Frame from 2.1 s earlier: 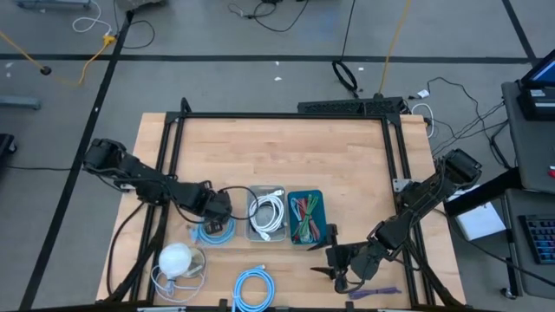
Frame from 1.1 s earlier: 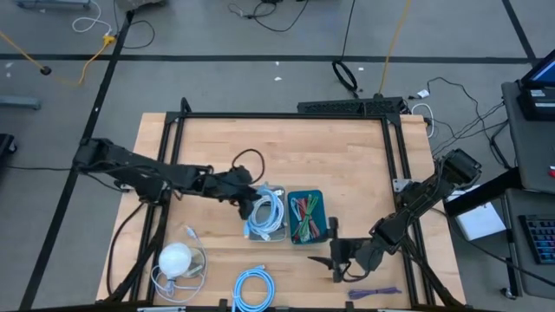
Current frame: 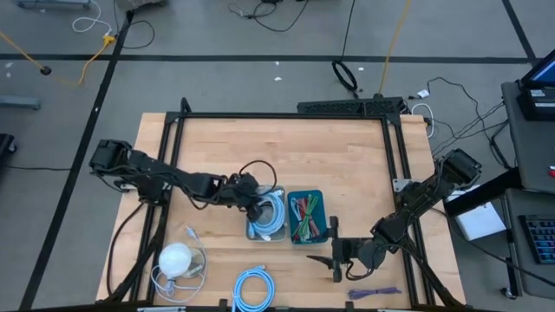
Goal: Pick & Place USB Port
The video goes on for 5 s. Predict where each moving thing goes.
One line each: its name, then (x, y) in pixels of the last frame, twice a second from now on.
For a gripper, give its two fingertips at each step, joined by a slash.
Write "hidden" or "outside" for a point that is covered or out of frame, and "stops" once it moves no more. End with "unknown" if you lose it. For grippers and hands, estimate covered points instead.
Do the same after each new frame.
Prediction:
purple cable bundle: (373, 292) (373, 292) (373, 292) (373, 292) (373, 292) (372, 292) (356, 273) (329, 242) (308, 218) stops
robot's left gripper: (261, 196)/(262, 198) (260, 197)/(264, 203) (258, 187)/(263, 199) (243, 224)/(243, 237) (233, 220)/(235, 231) (233, 220)/(235, 232) (233, 218)/(236, 229) (233, 215)/(236, 227) (230, 220)/(232, 232) stops
robot's right gripper: (306, 256)/(306, 241) (306, 256)/(306, 241) (306, 256)/(306, 241) (318, 253)/(317, 239) (359, 291)/(358, 279) (376, 300)/(377, 291) (360, 256)/(360, 255) (322, 215)/(322, 214) (307, 218)/(307, 218) (309, 223)/(311, 220) (303, 215)/(305, 210)

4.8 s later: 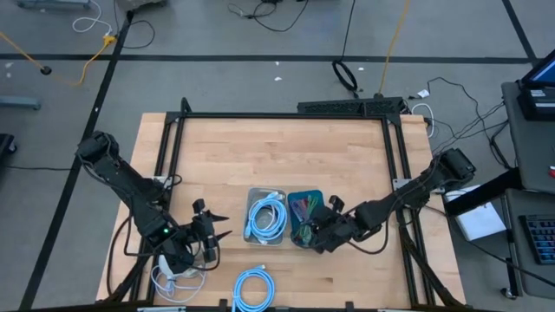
coiled blue cable: (253, 290) (253, 290) (253, 290) (253, 290) (252, 289) (253, 290) (254, 292) (256, 293) (258, 284) (268, 236) (277, 218)
robot's left gripper: (230, 219)/(233, 231) (241, 247)/(238, 261) (246, 253)/(243, 265) (247, 264)/(246, 276) (244, 273)/(245, 286) (241, 264)/(246, 277) (247, 263)/(253, 277) (248, 265)/(254, 277) (251, 284)/(252, 286) (252, 210)/(253, 211) (270, 200)/(270, 201)
robot's right gripper: (307, 223)/(310, 219) (292, 217)/(294, 211) (294, 224)/(294, 218) (307, 199)/(309, 194) (314, 190)/(324, 180) (313, 186)/(324, 175) (313, 190)/(324, 178) (318, 200)/(328, 188) (324, 203)/(334, 191) (326, 208)/(336, 195) (327, 211)/(337, 198)

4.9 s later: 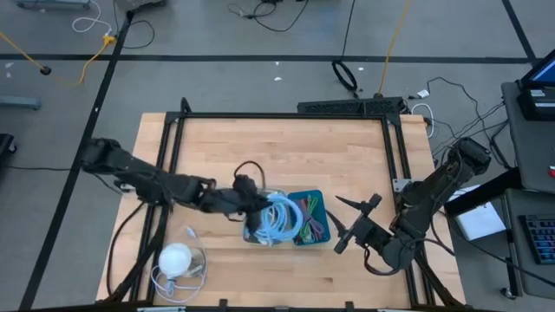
coiled blue cable: (279, 218) (269, 216) (263, 214) (265, 216) (265, 217) (265, 217) (265, 217) (262, 215) stops
robot's left gripper: (272, 199)/(272, 200) (259, 200)/(259, 200) (251, 199)/(251, 199) (253, 197)/(258, 204) (264, 205)/(265, 209) (281, 225)/(281, 225) (283, 226)/(283, 226) (283, 219)/(283, 219) (272, 230)/(272, 230) (246, 225)/(246, 225) (234, 204)/(234, 204)
robot's right gripper: (326, 209)/(336, 196) (330, 217)/(339, 204) (330, 217)/(339, 204) (330, 217)/(339, 204) (330, 217)/(339, 204) (330, 216)/(340, 203) (330, 216)/(340, 203) (331, 217)/(340, 204) (324, 235)/(327, 224) (352, 219)/(352, 219) (347, 214)/(347, 214)

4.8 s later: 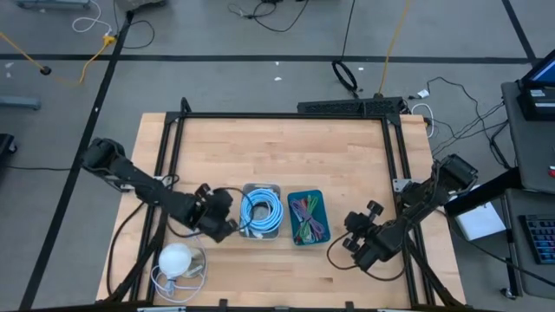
robot's left gripper: (232, 205)/(232, 205) (238, 207)/(238, 207) (244, 214)/(244, 214) (244, 214)/(244, 214) (244, 211)/(244, 211) (230, 198)/(230, 198) (245, 226)/(245, 226) (248, 234)/(248, 234) stops
robot's right gripper: (351, 216)/(351, 216) (336, 216)/(336, 216) (322, 219)/(322, 219) (319, 219)/(319, 219) (319, 219)/(319, 219) (322, 216)/(322, 216) (318, 261)/(318, 261) (303, 272)/(303, 272) (302, 265)/(302, 265) (302, 257)/(302, 257) (302, 246)/(302, 246)

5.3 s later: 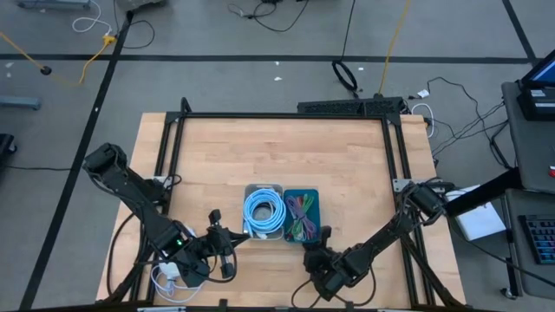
robot's left gripper: (250, 237)/(250, 237) (250, 237)/(250, 237) (250, 237)/(250, 237) (250, 237)/(250, 237) (251, 236)/(251, 236) (244, 220)/(244, 220) (216, 192)/(216, 192) (220, 184)/(220, 184) (217, 170)/(217, 170) (212, 161)/(212, 161) (212, 161)/(212, 161)
robot's right gripper: (303, 242)/(303, 242) (301, 240)/(301, 240) (300, 237)/(300, 237) (301, 234)/(301, 234) (334, 182)/(334, 182) (346, 201)/(346, 201) (348, 205)/(348, 205) (349, 200)/(349, 200) (354, 195)/(354, 195) (353, 192)/(353, 192) (352, 190)/(352, 190)

